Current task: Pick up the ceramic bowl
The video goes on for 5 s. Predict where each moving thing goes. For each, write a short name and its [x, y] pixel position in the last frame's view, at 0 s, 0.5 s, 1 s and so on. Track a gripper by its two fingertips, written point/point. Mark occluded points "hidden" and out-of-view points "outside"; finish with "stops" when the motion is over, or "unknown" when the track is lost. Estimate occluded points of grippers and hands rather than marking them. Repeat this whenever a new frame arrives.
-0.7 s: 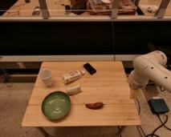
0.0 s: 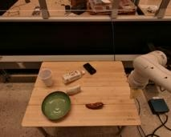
robot's right gripper: [131, 98]/[127, 82] [131, 98]/[127, 82] [131, 98]/[127, 82] [119, 97]/[112, 81] [103, 98]/[95, 83] [92, 100]/[81, 87] [81, 102]/[68, 92] [75, 99]/[59, 93] [72, 96]/[56, 92] [72, 95]/[56, 92] [72, 93]/[56, 92]

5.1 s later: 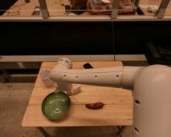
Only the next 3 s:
green ceramic bowl: [56, 106] [56, 106] [56, 106] [56, 106] [56, 106] [55, 105] [56, 101]
robot's right gripper: [71, 93]/[56, 92] [74, 92]/[60, 95] [72, 93]/[58, 98] [70, 95]/[57, 100] [71, 97]/[58, 101] [67, 95]/[63, 97] [69, 93]/[66, 94]

